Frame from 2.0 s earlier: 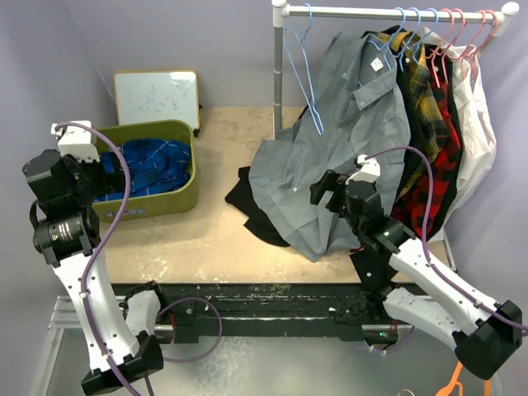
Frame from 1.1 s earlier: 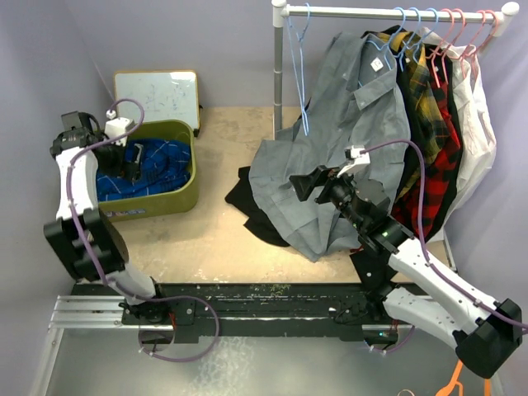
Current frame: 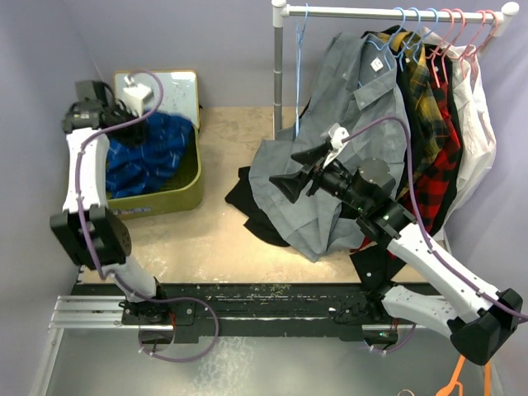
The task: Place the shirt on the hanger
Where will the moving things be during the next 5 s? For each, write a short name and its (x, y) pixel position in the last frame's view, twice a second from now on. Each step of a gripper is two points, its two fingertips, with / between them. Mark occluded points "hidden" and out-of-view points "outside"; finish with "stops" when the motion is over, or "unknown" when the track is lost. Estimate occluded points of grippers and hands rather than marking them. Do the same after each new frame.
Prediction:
blue plaid shirt: (145, 154) (168, 124) (206, 132) (235, 163) (236, 188) (237, 235) (237, 237) (237, 237) (237, 237) (244, 235) (249, 233)
robot's left gripper: (145, 140)/(145, 140) (126, 88)/(126, 89) (183, 121)/(183, 122) (227, 138)/(227, 138) (229, 162)/(223, 161) (164, 92)/(166, 112) outside/(97, 17) (122, 125)/(154, 137) (120, 133)/(155, 151) (161, 183)/(166, 189) (198, 200)/(200, 228)
robot's right gripper: (271, 177)/(290, 156) (246, 170)/(262, 134) (278, 187)/(298, 145) (312, 228)/(331, 191) (300, 215)/(319, 180) (276, 152)/(304, 119) (281, 144)/(311, 116) (264, 201)/(283, 169) (248, 264)/(241, 237) (270, 202)/(270, 201) (309, 188)/(317, 184)

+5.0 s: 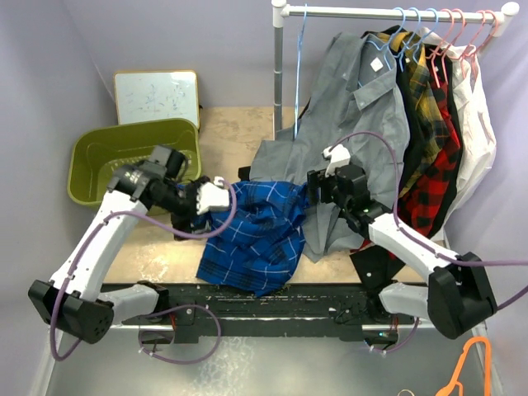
blue plaid shirt: (249, 233) (249, 234) (248, 234) (248, 234) (248, 232) (252, 213) (244, 199) (247, 209) (251, 221) (253, 226) (253, 226)
robot's left gripper: (202, 207)/(202, 237) (216, 224)/(209, 255) (211, 232)/(204, 260) (216, 236)/(213, 249) (224, 223)/(224, 223) (211, 143)/(211, 143) (193, 114)/(193, 114) (232, 188)/(232, 188) (238, 161)/(243, 166) (215, 158)/(235, 177) (186, 156)/(213, 174)
robot's right gripper: (305, 187)/(327, 180) (289, 207)/(307, 176) (287, 256)/(285, 223) (285, 256)/(283, 229) (284, 226)/(284, 226) (282, 150)/(282, 149) (297, 158)/(297, 158) (297, 233)/(297, 233) (288, 202)/(309, 199) (301, 155)/(331, 147) (287, 100)/(314, 99)

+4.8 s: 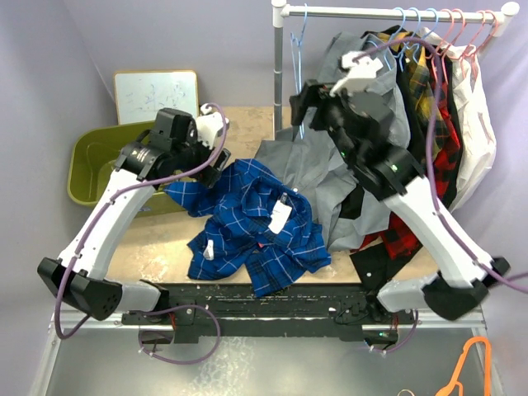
light blue wire hanger: (298, 76) (302, 75) (303, 69) (314, 51) (332, 121) (329, 179) (317, 199) (303, 183) (285, 174) (275, 171) (277, 175)
robot's left gripper: (194, 156)/(219, 175) (184, 161)/(211, 179) (188, 170)/(213, 187) (213, 182)/(234, 200) (227, 180)/(244, 196) (246, 192)/(247, 193) (253, 170)/(253, 170) (253, 171)/(253, 171) (260, 161)/(260, 161) (259, 168)/(259, 168) (243, 175)/(244, 191)
robot's right gripper: (293, 96)/(326, 95) (299, 109)/(312, 109) (307, 113)/(308, 113) (324, 102)/(324, 102) (346, 178)/(346, 178) (350, 226)/(351, 226) (343, 245)/(343, 245) (331, 223)/(331, 223) (312, 205)/(312, 205) (294, 199)/(294, 199) (293, 205)/(293, 205)

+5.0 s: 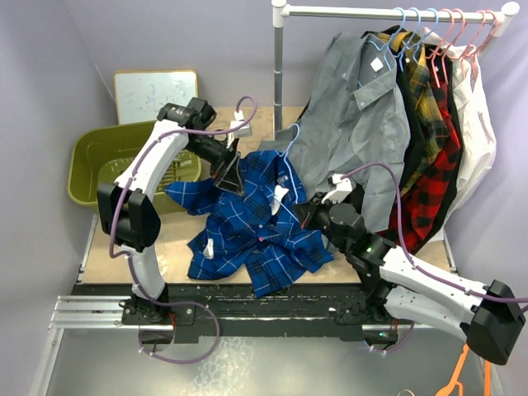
blue plaid shirt: (254, 221) (254, 221) (254, 221) (254, 221) (254, 221) (254, 221) (253, 219) (251, 214) (247, 211) stops
light blue wire hanger: (277, 176) (274, 174) (272, 174) (272, 174) (271, 174) (270, 174) (269, 168) (262, 157) (252, 153) (248, 151) (247, 152)
robot's left gripper: (244, 177)/(245, 192) (248, 132)/(249, 154) (263, 130)/(260, 148) (270, 151)/(264, 169) (269, 151)/(260, 174) (269, 158)/(265, 167) (271, 160)/(271, 160) (259, 140)/(258, 141) (236, 136)/(236, 136) (232, 137)/(232, 137) (231, 137)/(231, 138)
robot's right gripper: (293, 205)/(294, 205) (290, 205)/(290, 205) (289, 205)/(289, 205) (287, 205)/(287, 205) (287, 205)/(287, 205) (287, 204)/(287, 204) (292, 198)/(292, 198) (288, 186)/(312, 177) (302, 202)/(317, 191) (280, 200)/(289, 196) (277, 201)/(278, 201)

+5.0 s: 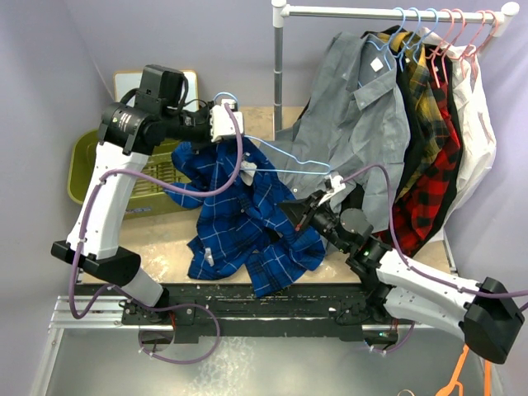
blue plaid shirt: (245, 210) (247, 214) (249, 212) (250, 211) (252, 207) (244, 197) (244, 169) (247, 183) (246, 195) stops
light blue wire hanger: (247, 153) (239, 162) (236, 156) (240, 152) (241, 154) (233, 135) (228, 124) (236, 153) (239, 168) (238, 169) (238, 162)
robot's left gripper: (231, 137)/(231, 137) (222, 146)/(222, 146) (214, 133)/(214, 134) (220, 127)/(220, 128) (222, 133)/(223, 134) (219, 111)/(219, 112) (209, 101)/(209, 102) (221, 134)/(221, 135) (228, 155)/(228, 155) (225, 155)/(225, 156) (224, 144)/(224, 145)
robot's right gripper: (278, 203)/(278, 203) (303, 193)/(303, 193) (307, 186)/(307, 186) (310, 190)/(311, 189) (270, 159)/(271, 159) (229, 116)/(229, 116) (258, 158)/(261, 157) (318, 180)/(349, 144) (291, 200)/(299, 167) (280, 185)/(283, 167) (272, 170)/(274, 160)

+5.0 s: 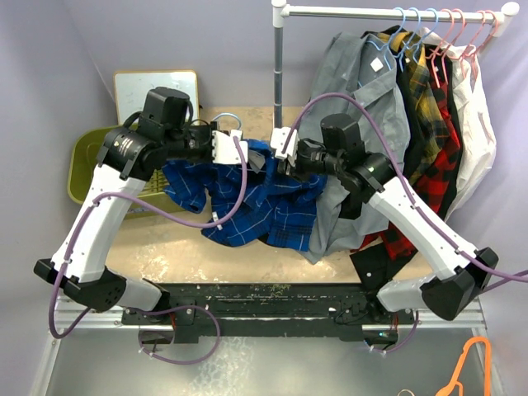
blue plaid shirt: (247, 191) (247, 189) (247, 188) (255, 191) (265, 190) (266, 191) (264, 190) (271, 190) (291, 183) (300, 158) (303, 141)
light blue wire hanger: (238, 162) (236, 156) (237, 152) (256, 155) (285, 162) (287, 165) (286, 165) (295, 162) (331, 150) (347, 92) (343, 52)
robot's left gripper: (224, 144)/(224, 144) (223, 138)/(223, 139) (226, 137)/(226, 137) (223, 121)/(227, 157) (187, 120)/(200, 152) (214, 133)/(221, 163) (206, 144)/(206, 144) (182, 121)/(198, 146) (146, 95)/(178, 113) (132, 108)/(167, 118) (130, 109)/(166, 117)
robot's right gripper: (272, 169)/(273, 161) (268, 159)/(268, 158) (258, 154)/(259, 154) (276, 163)/(276, 163) (305, 176)/(305, 176) (310, 180)/(310, 180) (309, 184)/(310, 183) (312, 182)/(313, 181) (346, 173)/(346, 173) (365, 114)/(366, 114) (361, 67)/(361, 67)

